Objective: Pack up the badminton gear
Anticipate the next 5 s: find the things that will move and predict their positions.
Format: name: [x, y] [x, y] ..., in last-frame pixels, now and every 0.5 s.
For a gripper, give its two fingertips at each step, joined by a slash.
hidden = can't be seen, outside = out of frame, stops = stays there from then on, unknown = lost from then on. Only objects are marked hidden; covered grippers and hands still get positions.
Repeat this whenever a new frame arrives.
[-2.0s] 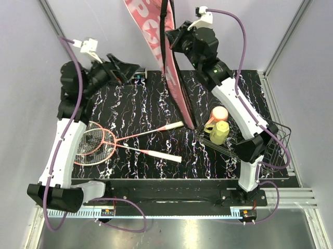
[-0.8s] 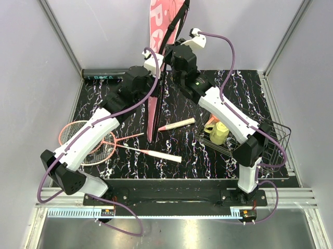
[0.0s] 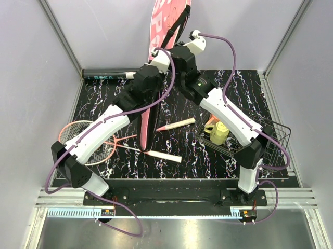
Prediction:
pink racket bag: [160, 70] [165, 85] [161, 80] [158, 80] [156, 80] [153, 80] [143, 91] [127, 111] [117, 119] [100, 115] [100, 116]
robot's left gripper: [154, 72]/[156, 73] [155, 72]/[155, 72] [152, 71]/[152, 71] [151, 74]/[151, 74] [140, 66]/[146, 65] [145, 65]/[151, 65] [129, 71]/[135, 70] [120, 87]/[126, 86] [101, 95]/[106, 92] [76, 95]/[82, 90] [74, 96]/[80, 91]
robot's right gripper: [166, 52]/[166, 52] [167, 58]/[186, 62] [170, 60]/[189, 63] [166, 66]/[169, 66] [162, 64]/[162, 64] [159, 67]/[159, 67] [161, 75]/[161, 75] [148, 86]/[157, 85] [153, 107]/[164, 99] [140, 137]/[145, 126] [138, 139]/[140, 129]

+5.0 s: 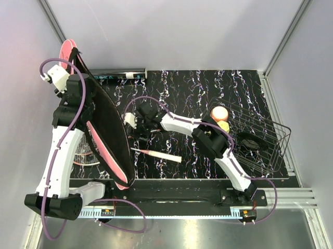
pink racket bag: [100, 116] [100, 117] [100, 120] [102, 124] [111, 127] [114, 127] [119, 125] [125, 123] [134, 123] [142, 124] [144, 126]
pink badminton racket: [133, 137] [132, 133] [145, 113] [172, 92] [187, 97] [186, 105] [176, 110] [165, 116] [158, 122] [154, 129] [158, 134]
robot's left gripper: [74, 96]/[80, 92] [73, 97]/[79, 92] [70, 99]/[75, 94] [74, 103]/[78, 98] [87, 108]/[91, 104] [94, 108]/[97, 104] [96, 108]/[100, 103] [112, 101]/[116, 97] [128, 98]/[131, 94] [137, 105]/[139, 101] [139, 104]/[141, 101]
robot's right gripper: [138, 140]/[139, 130] [138, 130]/[138, 130] [146, 113]/[146, 113] [179, 85]/[179, 85] [188, 97]/[188, 97] [188, 101]/[188, 101] [176, 111]/[176, 111] [157, 108]/[157, 108] [146, 111]/[146, 111] [150, 120]/[151, 120] [152, 128]/[159, 126]

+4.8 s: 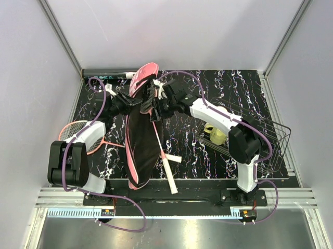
pink racket bag: [144, 126] [144, 126] [145, 125] [147, 124] [155, 119] [163, 114] [162, 114] [146, 116] [116, 109] [91, 100] [85, 98]
pink badminton racket: [157, 134] [158, 135] [159, 133] [160, 132] [163, 122] [165, 113] [163, 113] [147, 113] [115, 102] [84, 95] [76, 94]
robot's left gripper: [139, 104]/[141, 101] [140, 104]/[142, 101] [141, 104]/[143, 101] [142, 105]/[144, 101] [158, 104]/[160, 101] [163, 94]/[164, 91] [161, 93]/[161, 89] [150, 98]/[151, 94] [114, 84]/[115, 79] [81, 77]/[83, 71] [70, 78]/[72, 72]
robot's right gripper: [151, 120]/[156, 119] [155, 135]/[162, 133] [154, 136]/[158, 134] [157, 136]/[157, 136] [162, 118]/[162, 118] [166, 106]/[166, 106] [163, 110]/[164, 110] [159, 106]/[172, 100] [162, 125]/[170, 114] [130, 147]/[133, 135] [128, 153]/[130, 145]

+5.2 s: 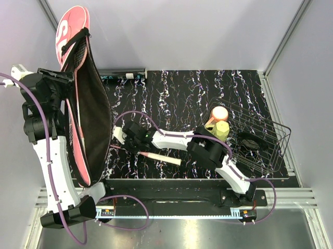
pink racket bag: [86, 97] [82, 98] [82, 99] [102, 112] [114, 121] [114, 122] [110, 122] [108, 123] stops
pink badminton racket: [76, 93] [73, 94] [73, 96] [97, 109] [114, 120] [114, 120] [109, 120] [106, 122] stops
pink badminton racket: [120, 146] [123, 139] [153, 120] [171, 117] [182, 120] [188, 129] [185, 131] [183, 132] [184, 131] [184, 131] [177, 129]
robot's left gripper: [69, 79]/[71, 72] [63, 80]/[66, 73] [65, 80]/[67, 74] [97, 89]/[101, 85] [116, 100]/[119, 96] [116, 102]/[120, 98] [102, 103]/[106, 99] [103, 105]/[107, 101] [100, 105]/[104, 101] stops
robot's right gripper: [128, 150]/[129, 149] [133, 142]/[133, 142] [156, 122]/[156, 122] [175, 115]/[175, 115] [185, 122]/[185, 122] [191, 129]/[191, 129] [187, 132]/[187, 132] [179, 133]/[179, 133] [184, 131]/[184, 131] [186, 130]/[186, 130] [179, 130]/[179, 130]

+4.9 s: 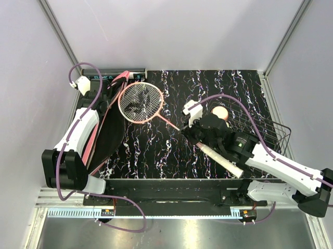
pink racket bag: [107, 123] [107, 123] [115, 123] [138, 125] [147, 125] [148, 125] [151, 120] [164, 111] [164, 117] [159, 130] [159, 132]
pink badminton racket: [105, 122] [105, 122] [112, 121] [137, 122] [148, 122] [149, 121] [153, 116] [164, 108] [167, 114] [163, 127] [161, 127]
pink badminton racket: [181, 130] [164, 126] [153, 126] [149, 130] [148, 132] [149, 133] [153, 129] [165, 114] [167, 115] [163, 128] [161, 128]
robot's left gripper: [98, 106]/[102, 102] [100, 106]/[104, 102] [119, 101]/[123, 98] [143, 101]/[145, 98] [150, 105]/[152, 102] [150, 105]/[153, 102] [156, 104]/[158, 101] [170, 103]/[172, 100] [170, 99]/[171, 96] [169, 114]/[171, 110] [167, 115]/[170, 112]
robot's right gripper: [181, 130]/[181, 130] [163, 125]/[163, 125] [151, 124]/[151, 124] [147, 118]/[147, 118] [150, 126]/[157, 125] [141, 137]/[148, 137] [150, 133]/[150, 133] [165, 114]/[165, 114] [162, 109]/[164, 109] [176, 107]/[192, 107] [183, 116]/[194, 119]

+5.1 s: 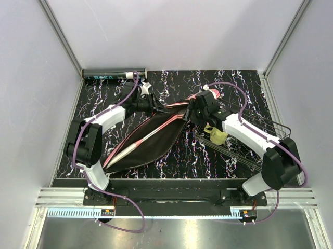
pink racket bag: [159, 132] [158, 131] [156, 125] [158, 123] [157, 125] [156, 130] stops
robot's left gripper: [167, 115]/[170, 112] [166, 115]/[173, 111] [166, 122]/[178, 126] [165, 117]/[173, 121] [166, 120]/[166, 120] [167, 122]/[168, 122] [168, 123]/[169, 123] [169, 123]/[169, 123] [169, 123]/[169, 123] [169, 122]/[169, 122] [166, 123]/[166, 123]
robot's right gripper: [183, 118]/[193, 121] [186, 116]/[186, 116] [186, 111]/[186, 111] [182, 107]/[182, 107] [188, 102]/[195, 105] [196, 101]/[202, 99] [195, 101]/[200, 99] [193, 102]/[198, 99] [195, 97]/[197, 96] [194, 97]/[194, 97] [174, 115]/[174, 115]

